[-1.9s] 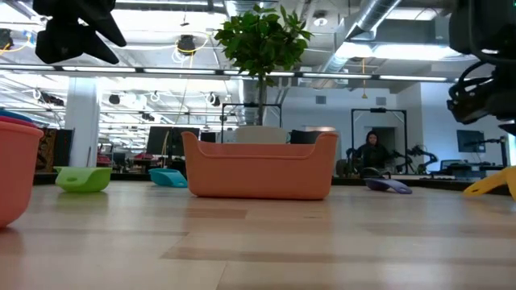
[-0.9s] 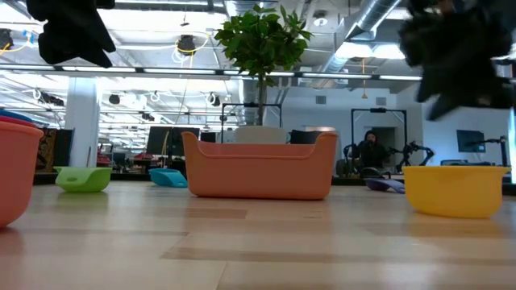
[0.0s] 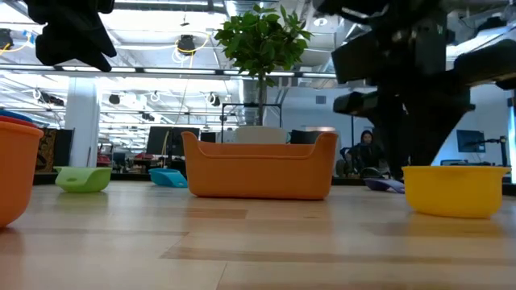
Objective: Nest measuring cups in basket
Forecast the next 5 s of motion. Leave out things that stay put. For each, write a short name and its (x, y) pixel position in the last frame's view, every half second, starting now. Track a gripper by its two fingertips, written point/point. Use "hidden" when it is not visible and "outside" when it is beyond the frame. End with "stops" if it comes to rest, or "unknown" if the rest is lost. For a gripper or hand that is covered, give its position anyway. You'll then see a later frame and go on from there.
yellow measuring cup: (455, 190) (406, 184) (233, 37) (158, 8) (50, 6) (7, 29) (8, 67) (9, 100) (10, 106) stops
robot's left gripper: (112, 65)/(115, 53) (112, 67)/(115, 54) (112, 67)/(115, 54) (112, 67)/(113, 55) (100, 72)/(100, 60) (99, 72)/(96, 61) (96, 74)/(94, 64) (95, 74)/(93, 63) (95, 74)/(92, 63) (96, 74)/(94, 63) (118, 74)/(124, 64)
robot's right gripper: (410, 192)/(391, 190) (374, 184)/(373, 185) (224, 71)/(224, 72) (191, 13)/(191, 13) (78, 8)/(78, 8) outside outside outside outside/(17, 121) outside/(143, 14) (297, 7)/(311, 14)

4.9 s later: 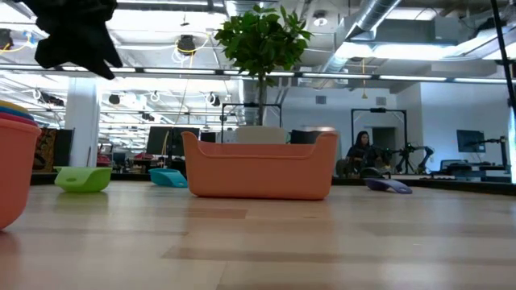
green measuring cup: (83, 179) (83, 179) (83, 179) (80, 179) (75, 179) (73, 175) (97, 87) (69, 46) (47, 32) (24, 27) (7, 45)
robot's left gripper: (117, 73)/(122, 63) (116, 91)/(125, 83) (85, 126)/(96, 124) (79, 146)/(87, 147) (69, 169)/(76, 169) (77, 171)/(78, 171) (107, 107)/(107, 106) (78, 66)/(78, 66) (49, 68)/(49, 68) outside outside
robot's right gripper: outside/(285, 7) (323, 61)/(328, 63) (339, 87)/(345, 94) (325, 88)/(340, 105) (307, 80)/(330, 104) (271, 80)/(282, 93) (162, 76)/(163, 78) (175, 63)/(176, 65) (214, 73)/(216, 75) (220, 74)/(222, 77) (221, 74)/(224, 77)

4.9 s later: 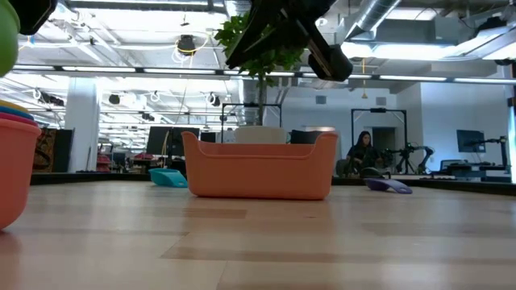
green measuring cup: (7, 39) (8, 72) (9, 97) stops
robot's left gripper: outside outside outside (23, 68)/(32, 57) (136, 98)/(144, 93) (159, 120)/(170, 115) (164, 137)/(173, 133) (160, 167)/(169, 163) (160, 162)/(169, 158) (145, 165)/(154, 164) (150, 174)/(155, 173)
robot's right gripper: (220, 74)/(224, 78) (220, 73)/(224, 78) (224, 75)/(229, 80) (230, 54)/(235, 60) (333, 38)/(333, 38) (344, 87)/(347, 89) (321, 92)/(323, 93) (332, 96)/(337, 99) stops

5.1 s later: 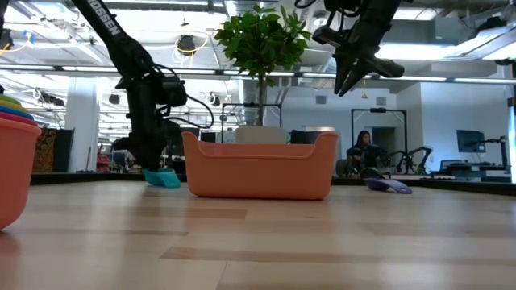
teal measuring cup: (161, 178) (139, 120) (117, 61) (61, 29) (11, 36) (10, 62) (8, 88) (8, 93) stops
robot's left gripper: (152, 173)/(154, 173) (142, 145)/(142, 145) (119, 80)/(119, 80) (70, 60)/(70, 60) outside outside outside (13, 109)/(19, 96) (90, 82)/(97, 69) (107, 82)/(113, 76) (102, 103)/(108, 101)
robot's right gripper: (331, 98)/(337, 101) (333, 95)/(338, 98) (343, 82)/(348, 86) (348, 73)/(353, 77) (356, 63)/(361, 67) (356, 61)/(362, 66) (356, 61)/(361, 66) (361, 78)/(367, 81) (349, 95)/(354, 96) (356, 128)/(362, 128) (371, 166)/(389, 163)

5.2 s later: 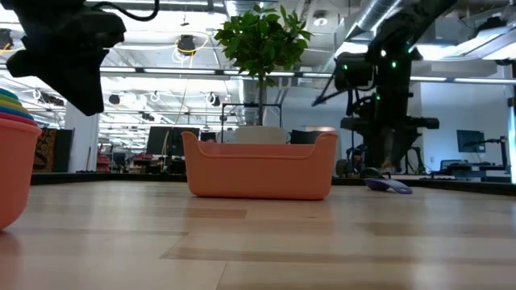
purple measuring cup: (386, 185) (386, 185) (384, 185) (380, 183) (383, 160) (387, 131) (348, 72) hidden hidden hidden hidden
robot's left gripper: (97, 112)/(103, 110) (93, 119)/(98, 118) (105, 121)/(110, 120) (109, 120)/(115, 118) (100, 121)/(105, 118) (122, 83)/(126, 76) (136, 70)/(136, 70) (67, 59)/(67, 59) (75, 47)/(75, 47) (79, 48)/(79, 48) (77, 54)/(77, 54)
robot's right gripper: (372, 171)/(391, 170) (380, 184)/(394, 185) (380, 185)/(389, 186) (379, 195)/(387, 196) (366, 176)/(366, 177) (378, 143)/(379, 143) (338, 108)/(338, 108) (121, 13)/(121, 13) outside outside outside

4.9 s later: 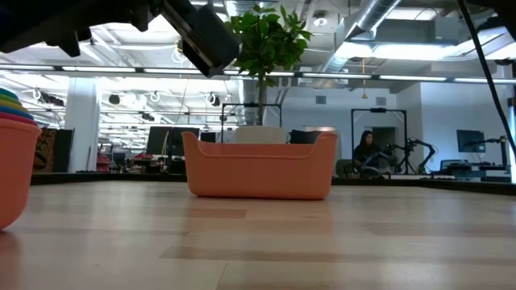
yellow measuring cup: (10, 106) (10, 106) (10, 106) (10, 106) (10, 106) (11, 106) (15, 106) (30, 106) (42, 107) stops
green measuring cup: (9, 100) (9, 100) (9, 100) (9, 100) (9, 100) (10, 100) (14, 98) (29, 98) (40, 97) stops
teal measuring cup: (8, 93) (8, 93) (8, 93) (8, 93) (8, 93) (9, 93) (12, 93) (28, 92) (39, 88) stops
purple measuring cup: hidden (3, 66) (3, 87) (3, 87) (3, 87) (4, 87) (10, 86) (26, 85) (35, 79) stops
orange measuring cup: (16, 170) (16, 170) (16, 170) (16, 170) (16, 170) (17, 170) (20, 172) (36, 174) (50, 176) stops
pink measuring cup: (16, 118) (16, 118) (16, 118) (16, 118) (16, 118) (17, 118) (20, 118) (35, 119) (46, 122) stops
blue measuring cup: (14, 112) (14, 112) (14, 112) (14, 112) (14, 112) (15, 112) (19, 112) (33, 112) (44, 114) stops
robot's left gripper: (79, 52)/(79, 52) (76, 56)/(76, 56) outside outside outside outside outside outside outside outside outside
robot's right gripper: outside outside/(32, 96) (32, 13)/(79, 51) (143, 3)/(180, 38) outside/(48, 70) (14, 126)/(34, 138) outside outside (105, 128)/(122, 139) (201, 108)/(220, 121) (243, 78)/(263, 99)

